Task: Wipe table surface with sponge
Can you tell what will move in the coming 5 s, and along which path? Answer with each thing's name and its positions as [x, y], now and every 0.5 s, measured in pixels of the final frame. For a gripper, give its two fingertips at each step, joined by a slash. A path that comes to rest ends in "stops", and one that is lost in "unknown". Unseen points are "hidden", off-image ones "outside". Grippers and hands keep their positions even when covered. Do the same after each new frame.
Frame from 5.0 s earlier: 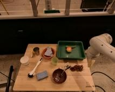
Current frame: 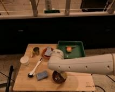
robot's right gripper: [66, 78]/[59, 65] [62, 79]/[55, 66] [60, 79]/[53, 66] [59, 79]/[51, 67] [56, 78]/[50, 69] [52, 75]/[50, 73] [49, 76]/[45, 70] [47, 79]/[39, 67] [45, 81]/[37, 69] [43, 82]/[36, 70] [43, 83]/[37, 71]

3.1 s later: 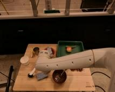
robot's right gripper: [49, 77]/[44, 70] [47, 79]/[39, 67] [44, 81]/[37, 69] [43, 82]/[36, 71] [43, 83]/[37, 72] [44, 83]/[39, 72] [45, 82]/[40, 71] [45, 82]/[40, 71] [44, 79]/[42, 75] [42, 77]/[42, 76] [41, 76]/[41, 76]

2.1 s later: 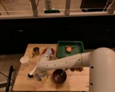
blue-gray sponge: [42, 75] [42, 75] [43, 75] [43, 75] [43, 74] [43, 74] [44, 74] [44, 74] [43, 74] [39, 75] [39, 78]
white dish brush with black bristles: [34, 69] [34, 69] [34, 69] [34, 69] [34, 69] [34, 69] [34, 69] [34, 69] [34, 69] [33, 70] [32, 70]
robot's right gripper: [44, 83]/[38, 72] [45, 83]/[39, 72] [45, 82]/[40, 71] [45, 81]/[41, 72] [43, 78]/[42, 75] [42, 77]/[42, 76] [41, 76]/[41, 76] [42, 76]/[42, 75] [44, 72]/[44, 72] [38, 73]/[38, 72] [38, 78]/[37, 78]

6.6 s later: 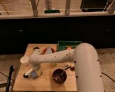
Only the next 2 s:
blue-gray sponge: [36, 74] [38, 79] [41, 81] [45, 78] [44, 74]
robot's right gripper: [35, 73]/[35, 72] [33, 78]/[33, 78] [43, 81]/[42, 80] [46, 76]/[45, 76] [42, 72]/[42, 72]

